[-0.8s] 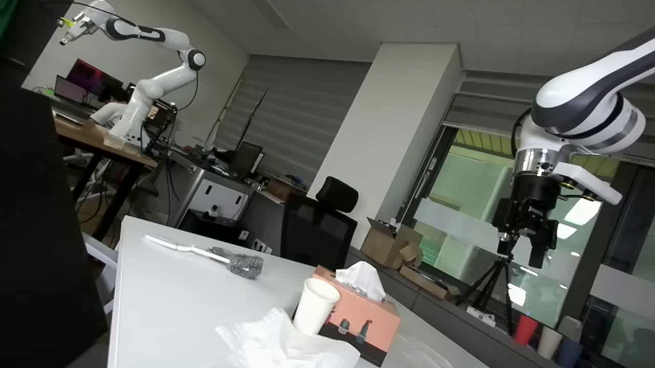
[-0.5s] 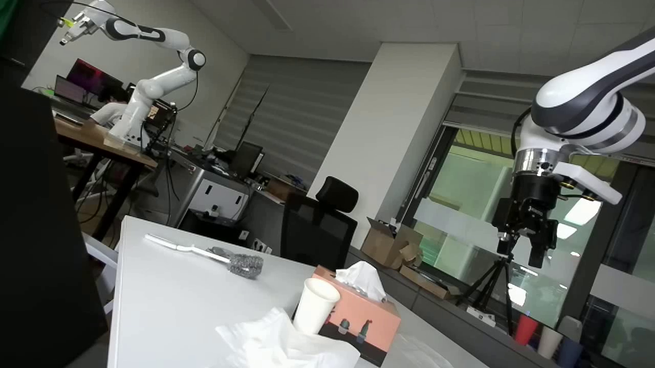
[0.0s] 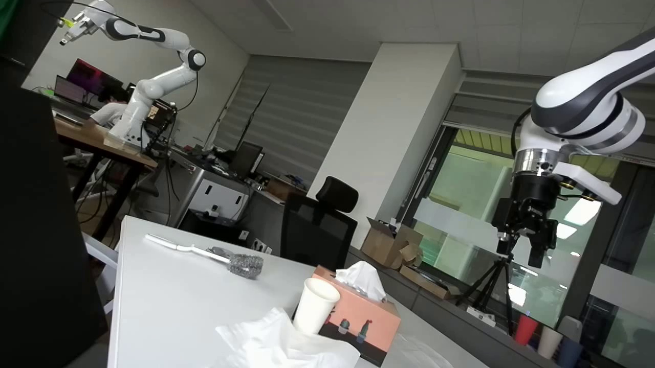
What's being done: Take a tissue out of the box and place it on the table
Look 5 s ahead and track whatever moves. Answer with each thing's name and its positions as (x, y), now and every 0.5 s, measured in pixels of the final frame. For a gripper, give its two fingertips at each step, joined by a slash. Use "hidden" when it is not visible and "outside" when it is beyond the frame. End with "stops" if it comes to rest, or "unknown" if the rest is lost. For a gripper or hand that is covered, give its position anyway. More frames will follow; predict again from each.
white tissue: (361, 280) (361, 280) (361, 280) (361, 280) (361, 280) (361, 280) (361, 280) (361, 280) (365, 278) (368, 274) (379, 269)
gripper: (532, 265)/(504, 254) (495, 261)/(471, 252) (444, 260)/(426, 252) (418, 264)/(405, 255) (418, 264)/(405, 255) (401, 267)/(392, 260) (382, 278)/(380, 267) (371, 286)/(374, 273) (371, 275)/(372, 272) (378, 262)/(378, 261) (390, 245)/(390, 245)

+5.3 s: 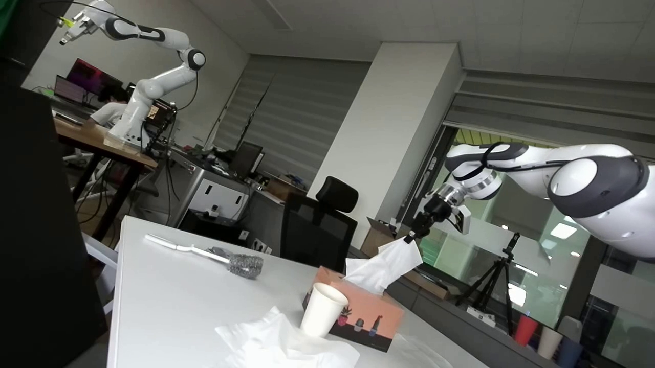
white tissue: (387, 265) (415, 275) (431, 300) (433, 323) (429, 328) (423, 325) (419, 325) (419, 331) (411, 339) stops
gripper: (406, 243)/(406, 243) (427, 253)/(427, 253) (439, 275)/(438, 274) (442, 296)/(442, 296) (437, 300)/(437, 300) (423, 280)/(422, 280) (425, 304)/(425, 304) (429, 306)/(429, 305) (438, 307)/(427, 304) (434, 301)/(416, 296) (425, 289)/(408, 282)

